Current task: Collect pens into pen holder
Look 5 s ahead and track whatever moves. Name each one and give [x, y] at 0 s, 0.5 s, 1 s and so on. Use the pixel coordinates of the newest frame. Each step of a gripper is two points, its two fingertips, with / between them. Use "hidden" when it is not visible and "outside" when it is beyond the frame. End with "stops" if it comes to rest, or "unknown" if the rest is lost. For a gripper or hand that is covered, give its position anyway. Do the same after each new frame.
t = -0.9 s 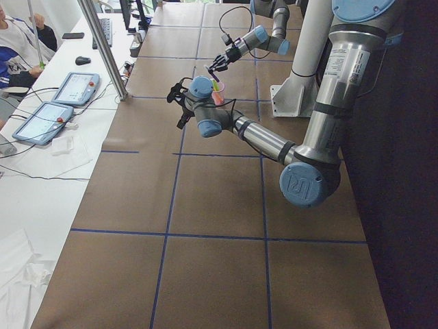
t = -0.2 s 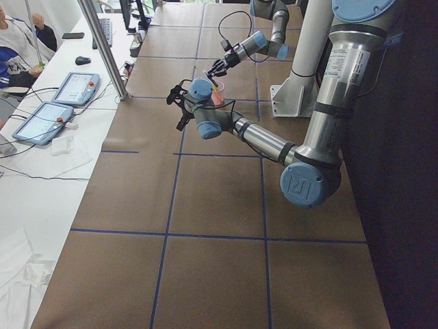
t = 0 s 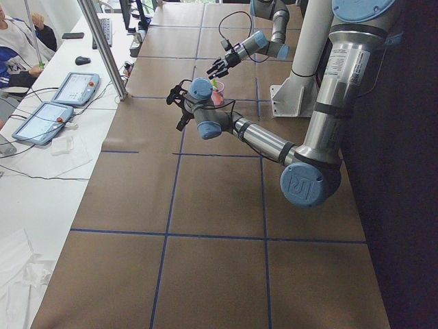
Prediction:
robot's left gripper: [181, 128]/[191, 114] [180, 129]/[190, 115] [173, 138]/[184, 123] [167, 169]/[179, 153] [164, 215]/[174, 195] [171, 239]/[178, 214] [183, 247]/[187, 222] [191, 253]/[194, 227] stops
robot's right gripper: [208, 78]/[206, 73] [212, 73]/[207, 65] [206, 56]/[200, 50] [198, 32]/[194, 26] [200, 16]/[196, 9] [209, 9]/[207, 4] [213, 4]/outside [216, 1]/outside outside stops

